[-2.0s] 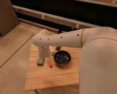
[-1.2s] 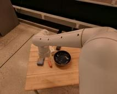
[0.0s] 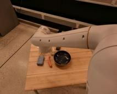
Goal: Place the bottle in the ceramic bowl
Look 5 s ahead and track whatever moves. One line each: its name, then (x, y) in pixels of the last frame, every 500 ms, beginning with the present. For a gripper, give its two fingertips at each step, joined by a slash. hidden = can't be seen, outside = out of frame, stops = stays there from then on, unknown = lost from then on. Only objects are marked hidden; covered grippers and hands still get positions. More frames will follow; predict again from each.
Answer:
robot's right gripper: (42, 58)/(53, 56) (41, 58)/(51, 51) (41, 58)/(51, 51) (48, 50)/(59, 48) (52, 49)/(62, 49) (52, 50)/(62, 49) (55, 47)/(63, 48) (53, 47)/(61, 46) (49, 50)/(57, 48) (49, 50)/(56, 48) (50, 51)/(54, 50)

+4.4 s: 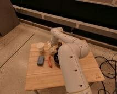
clear plastic bottle: (51, 49) (51, 49) (53, 47) (56, 45) (58, 44) (57, 47) (57, 50) (59, 54) (60, 57) stops
robot's right gripper: (49, 50)/(56, 48) (49, 51)/(54, 50) (54, 49)/(54, 49) (59, 42)/(60, 42) (58, 48)/(59, 48) (57, 52)/(57, 52) (57, 52)/(57, 52) (59, 57)/(60, 57) (61, 60)/(62, 59) (58, 62)/(65, 60) (55, 61)/(66, 59)

